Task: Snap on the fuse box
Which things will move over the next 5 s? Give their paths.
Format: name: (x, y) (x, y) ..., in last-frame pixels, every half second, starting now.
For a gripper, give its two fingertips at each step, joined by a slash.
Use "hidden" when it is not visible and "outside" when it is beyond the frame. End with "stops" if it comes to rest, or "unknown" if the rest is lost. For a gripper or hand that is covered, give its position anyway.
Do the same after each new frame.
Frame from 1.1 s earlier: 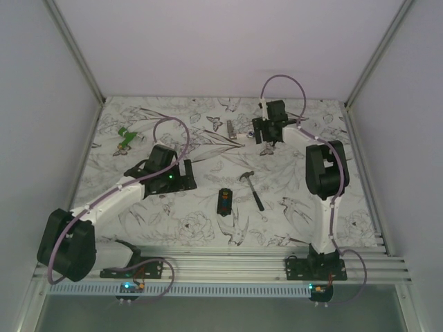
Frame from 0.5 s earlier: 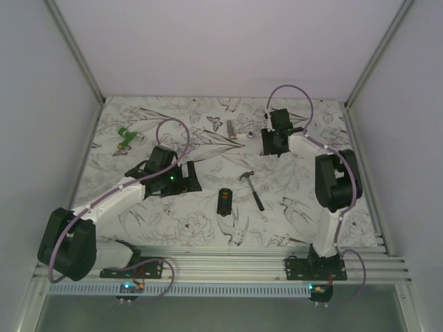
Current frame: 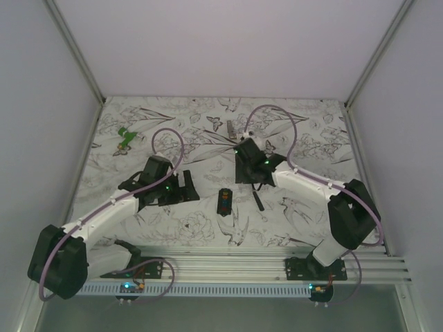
clear plastic fuse box cover: (244, 184) (227, 199) (224, 201) (224, 202) stops
robot's left gripper: (178, 201)/(198, 197) (175, 203)/(196, 200) (174, 204)/(195, 200) (175, 204)/(195, 201) (187, 205)/(206, 203) (211, 197)/(221, 196) (215, 199)/(220, 199) (216, 199)/(220, 199) (217, 200)/(221, 200) (216, 204)/(221, 203) (213, 189)/(219, 189)
robot's right gripper: (238, 179)/(248, 178) (222, 194)/(232, 194) (219, 196)/(232, 198) (218, 198)/(230, 199) (217, 197)/(231, 197) (235, 193)/(243, 194) (232, 196)/(237, 196) (228, 195)/(232, 195) (225, 196)/(226, 196) (227, 198)/(229, 198) (227, 198)/(231, 197)

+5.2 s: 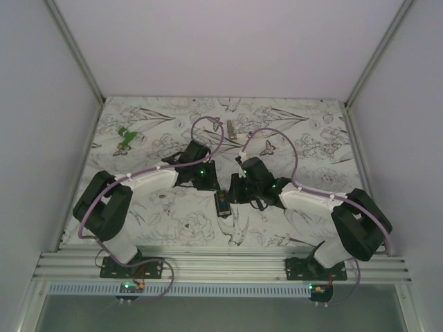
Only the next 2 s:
robot's left gripper: (215, 189)/(220, 189) (218, 189)/(220, 189) (192, 176)/(211, 173) (127, 181)/(149, 169) (126, 179)/(149, 174)
robot's right gripper: (226, 200)/(230, 199) (222, 202)/(224, 202) (254, 170)/(270, 171) (307, 165)/(327, 172) (293, 163)/(315, 163)

